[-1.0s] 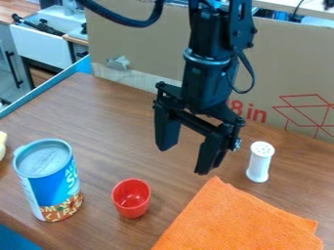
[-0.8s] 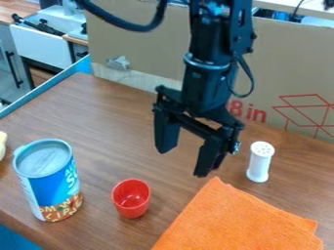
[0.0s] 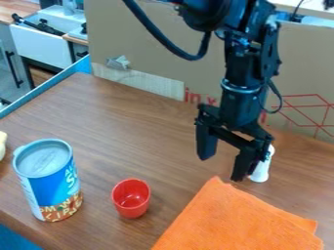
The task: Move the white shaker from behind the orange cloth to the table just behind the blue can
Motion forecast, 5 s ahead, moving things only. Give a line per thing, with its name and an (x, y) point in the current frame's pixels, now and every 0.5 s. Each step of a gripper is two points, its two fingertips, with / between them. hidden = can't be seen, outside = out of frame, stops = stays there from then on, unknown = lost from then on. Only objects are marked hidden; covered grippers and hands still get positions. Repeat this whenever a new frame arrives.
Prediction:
white shaker: (260, 162) (260, 162) (260, 162) (259, 163) (256, 165) (203, 105) (131, 82) (89, 107) (72, 126) (74, 129) (74, 129)
black robot gripper: (207, 157)/(238, 179) (229, 160)/(258, 182) (238, 158)/(266, 180) (242, 160)/(266, 179) (242, 168)/(261, 182) (188, 112)/(212, 120) (118, 90)/(142, 94) (77, 116)/(100, 116) (59, 136)/(82, 135) (52, 132)/(81, 131) (35, 109)/(72, 109)

